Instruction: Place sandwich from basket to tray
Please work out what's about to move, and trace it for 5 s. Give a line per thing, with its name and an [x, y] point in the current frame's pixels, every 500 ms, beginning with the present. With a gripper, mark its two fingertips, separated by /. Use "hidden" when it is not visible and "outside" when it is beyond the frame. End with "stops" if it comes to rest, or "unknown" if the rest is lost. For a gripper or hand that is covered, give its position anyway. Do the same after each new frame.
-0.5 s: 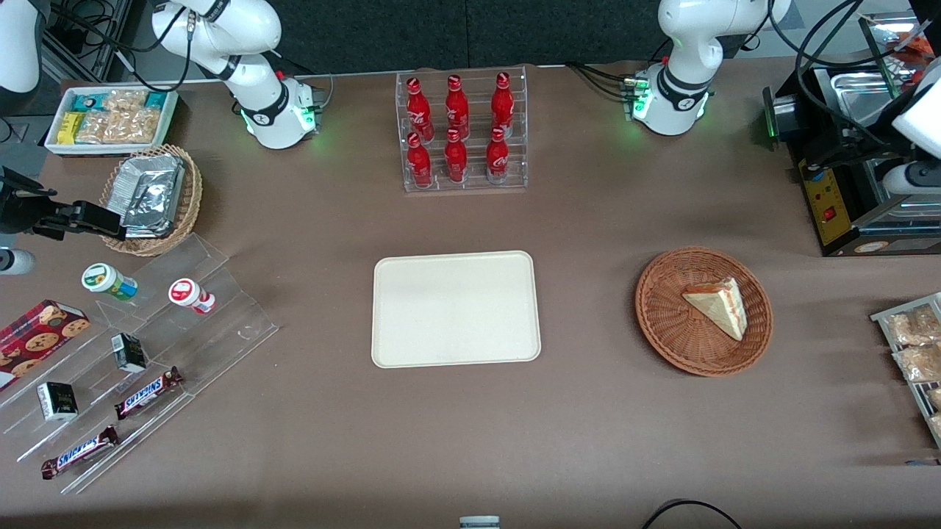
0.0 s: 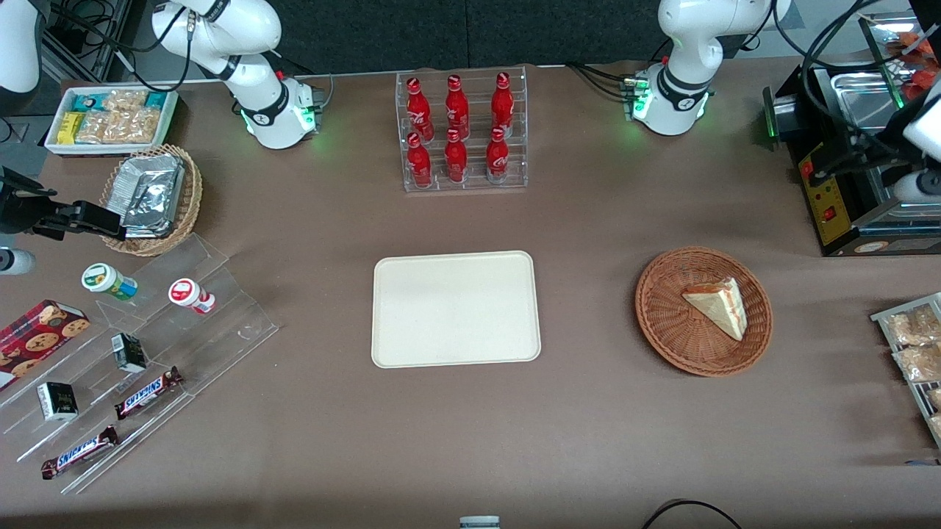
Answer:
triangular sandwich: [719, 306] [719, 306] [719, 306] [719, 306] [719, 306] [719, 306] [719, 306] [719, 306] [725, 303] [718, 296] [642, 306]
gripper: [814, 182]/[880, 180] [802, 267]/[851, 248] [771, 305]/[802, 275] [748, 320]/[775, 290] [737, 321]/[762, 291] [720, 319]/[743, 289] [715, 310]/[738, 281] [712, 305]/[727, 285] [720, 290]/[725, 284] [717, 277]/[722, 272] [639, 278]/[646, 274]

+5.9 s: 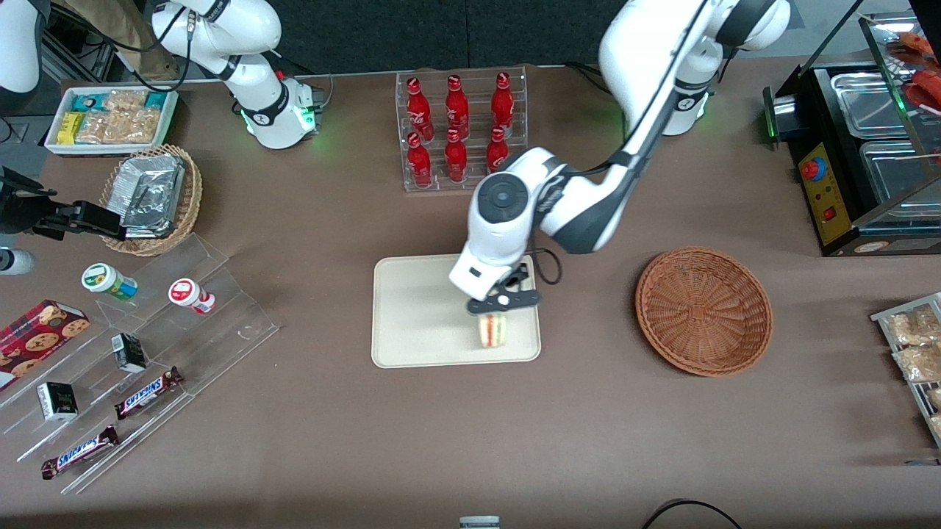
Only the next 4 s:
triangular sandwich: [493, 317] [474, 309] [471, 305] stops
gripper: [490, 293]/[496, 292] [474, 288]/[480, 287] [470, 286]/[476, 285] [457, 288]/[485, 286] [500, 278]/[548, 264] [596, 270]/[645, 245] [741, 224]/[798, 202] [806, 166]/[868, 157] [809, 148]/[873, 145]

